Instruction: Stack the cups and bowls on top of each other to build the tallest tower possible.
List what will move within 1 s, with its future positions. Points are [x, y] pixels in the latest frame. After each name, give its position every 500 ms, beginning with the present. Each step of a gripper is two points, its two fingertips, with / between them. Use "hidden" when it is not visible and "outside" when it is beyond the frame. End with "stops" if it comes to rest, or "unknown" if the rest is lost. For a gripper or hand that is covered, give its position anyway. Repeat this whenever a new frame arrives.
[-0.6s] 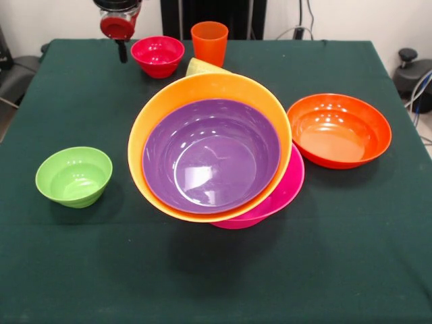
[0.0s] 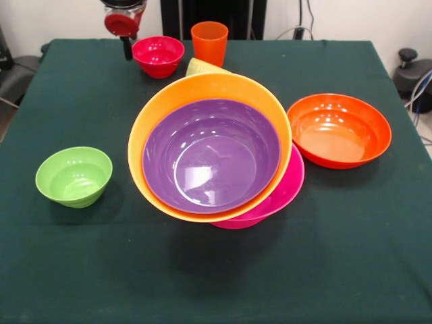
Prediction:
gripper: [129, 59]/[133, 39] [136, 58]/[143, 38] [129, 55]/[141, 35]

